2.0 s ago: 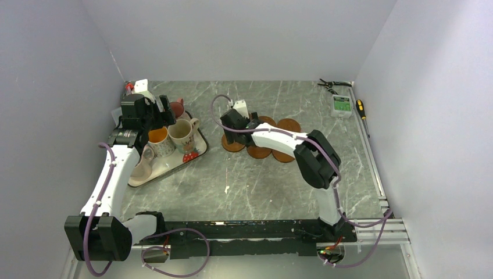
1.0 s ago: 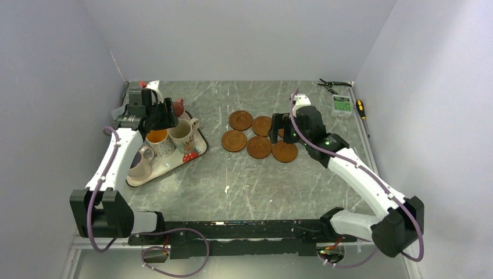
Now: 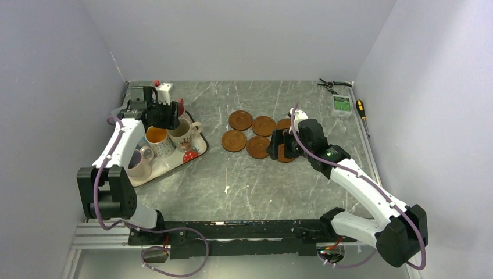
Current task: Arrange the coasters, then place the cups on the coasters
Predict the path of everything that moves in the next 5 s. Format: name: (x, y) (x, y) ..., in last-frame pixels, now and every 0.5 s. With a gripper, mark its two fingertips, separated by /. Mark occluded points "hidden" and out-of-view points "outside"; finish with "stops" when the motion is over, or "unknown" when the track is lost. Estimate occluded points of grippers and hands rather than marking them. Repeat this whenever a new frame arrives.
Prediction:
tall cream patterned mug: (184, 135) (184, 135) (187, 136) (189, 136) (188, 137) (190, 136) (206, 127) (221, 116) (233, 107) (237, 109) (238, 108)
robot's left gripper: (168, 122)/(180, 124) (172, 124)/(181, 126) (174, 127)/(184, 129) (176, 131)/(186, 133) (180, 129)/(183, 130) (176, 132)/(177, 132) (182, 129)/(183, 129) (211, 110)/(212, 110) (224, 102)/(225, 102) (228, 103)/(229, 103) (229, 103)/(230, 103)
robot's right gripper: (267, 150)/(286, 146) (267, 152)/(287, 149) (267, 152)/(287, 149) (268, 154)/(288, 151) (268, 155)/(288, 152) (269, 155)/(289, 152) (281, 148)/(302, 148) (296, 141)/(318, 144) (297, 144)/(318, 148) stops

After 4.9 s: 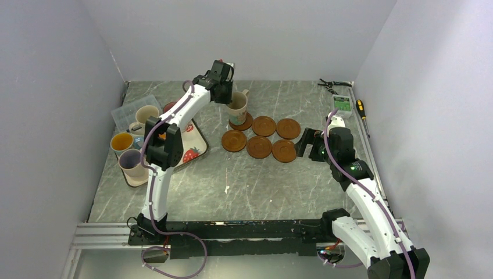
robot's left gripper: (229, 103)/(230, 103) (231, 103)/(232, 103) (230, 98)/(236, 99) (224, 97)/(239, 99) (190, 85)/(209, 87) (158, 101)/(172, 100) (163, 106)/(173, 106) (164, 108)/(172, 109) (165, 109)/(172, 110) (168, 115)/(170, 115) (171, 120)/(172, 120)

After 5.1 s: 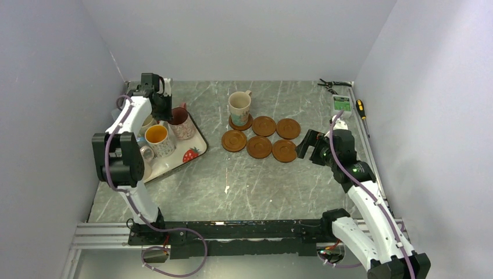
pink patterned mug: (182, 123) (205, 133) (225, 147) (238, 156) (241, 157) (242, 158) (258, 150) (282, 131) (271, 119) (266, 118) (266, 117)
robot's left gripper: (172, 120)/(172, 120) (191, 120)/(192, 120) (217, 144)/(218, 144) (227, 152)/(228, 152) (230, 152)/(231, 152) (232, 152)/(233, 152) (228, 139)/(247, 143) (180, 119)/(201, 119) (166, 128)/(188, 128) stops
robot's right gripper: (297, 148)/(317, 154) (290, 141)/(310, 146) (254, 142)/(275, 141) (246, 146)/(263, 145) (247, 150)/(256, 149) (249, 152)/(251, 152) (267, 147)/(269, 147) (295, 125)/(297, 125) (281, 112)/(282, 112) (276, 114)/(278, 114) (274, 112)/(276, 112)

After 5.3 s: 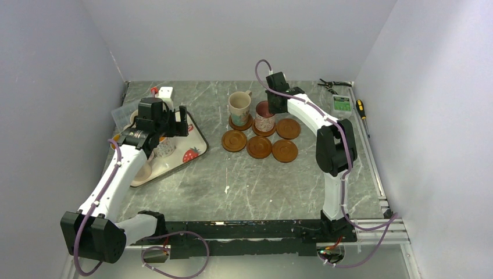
white floral mug with orange interior: (159, 141) (159, 141) (159, 141) (159, 141) (161, 142) (164, 143) (182, 144) (186, 143) stops
robot's left gripper: (165, 125)/(187, 126) (165, 126)/(187, 127) (156, 134)/(177, 130) (159, 128)/(174, 125) (165, 135)/(173, 134) (173, 137)/(173, 137) (193, 143)/(193, 143) (186, 136)/(202, 140) (170, 129)/(185, 131) (175, 133)/(182, 134) (176, 137)/(176, 137)
robot's right gripper: (272, 112)/(276, 111) (269, 104)/(284, 103) (299, 107)/(320, 108) (297, 124)/(317, 126) (297, 127)/(317, 128) (297, 129)/(317, 131) (297, 129)/(317, 131) (297, 130)/(317, 132) (294, 132)/(314, 134) (293, 134)/(312, 136) (292, 136)/(311, 138)

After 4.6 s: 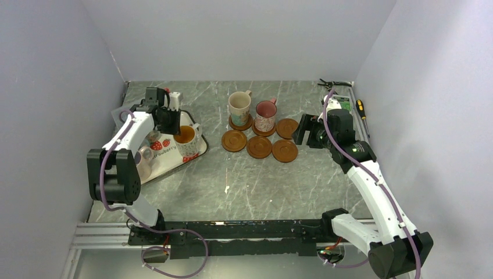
white floral mug with orange interior: (187, 140) (187, 142) (199, 143) (221, 156) (226, 158) (230, 161) (249, 159) (275, 147) (299, 134) (297, 125) (293, 121)
robot's left gripper: (177, 134)/(181, 134) (173, 136)/(173, 136) (189, 140)/(189, 140) (213, 153)/(213, 153) (218, 157)/(219, 157) (217, 157)/(218, 157) (219, 156)/(238, 158) (189, 137)/(209, 137) (158, 128)/(179, 125) (154, 131)/(176, 128) (154, 131)/(175, 128)
robot's right gripper: (293, 135)/(312, 137) (292, 136)/(312, 139) (276, 139)/(296, 141) (241, 149)/(259, 148) (236, 153)/(248, 152) (237, 156)/(238, 156) (268, 154)/(269, 154) (308, 143)/(309, 143) (311, 129)/(312, 130) (308, 118)/(309, 118) (303, 115)/(304, 115)

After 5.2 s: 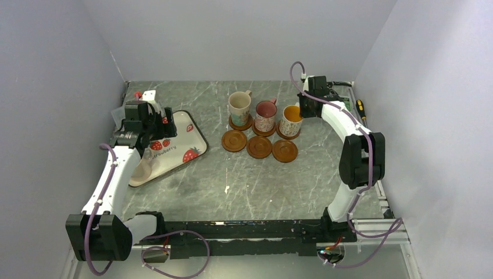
cream mug with blue-gray picture: hidden hidden hidden hidden hidden hidden (148, 124) (158, 121) (168, 122) (173, 143) (172, 146)
robot's left gripper: (154, 131)/(176, 128) (154, 131)/(176, 128) (154, 131)/(176, 128) (153, 130)/(175, 128) (143, 119)/(165, 115) (147, 121)/(166, 119) (155, 123)/(160, 123) (159, 123)/(162, 123) (177, 117)/(180, 118) (182, 139)/(184, 138) (182, 137)/(186, 136)
robot's right gripper: (301, 115)/(302, 115) (301, 114)/(302, 114) (299, 113)/(304, 112) (297, 105)/(314, 104) (293, 123)/(310, 123) (279, 142)/(295, 139) (278, 144)/(294, 141) (278, 145)/(293, 142) (267, 149)/(281, 142) (261, 151)/(274, 146) (261, 150)/(274, 145)

